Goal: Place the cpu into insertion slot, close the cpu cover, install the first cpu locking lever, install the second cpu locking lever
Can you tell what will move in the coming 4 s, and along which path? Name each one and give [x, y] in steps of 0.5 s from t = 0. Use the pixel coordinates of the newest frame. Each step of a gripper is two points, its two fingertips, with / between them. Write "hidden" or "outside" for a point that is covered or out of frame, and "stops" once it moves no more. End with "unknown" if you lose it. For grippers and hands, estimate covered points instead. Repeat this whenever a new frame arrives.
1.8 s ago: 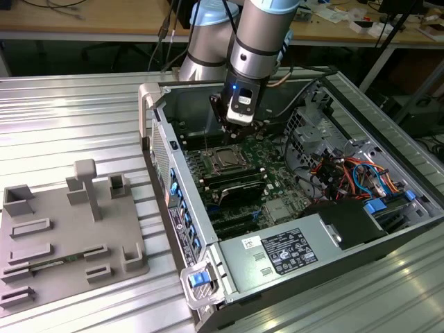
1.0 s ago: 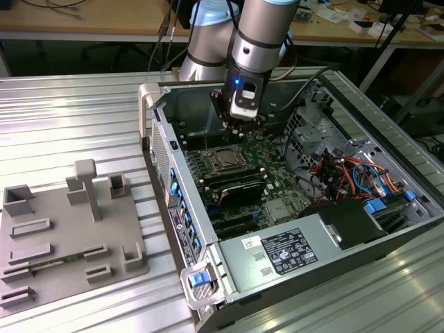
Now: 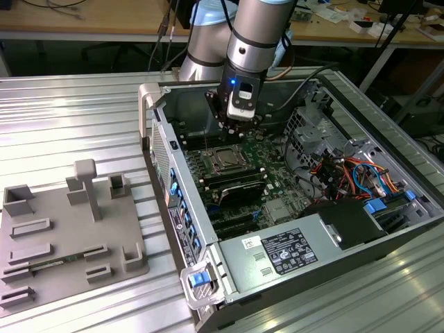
gripper: [228, 135]/[228, 135] [223, 135]/[223, 135] [217, 135]/[216, 135] [207, 135]/[207, 134] [204, 133]/[204, 133] [202, 134]/[202, 134] stops

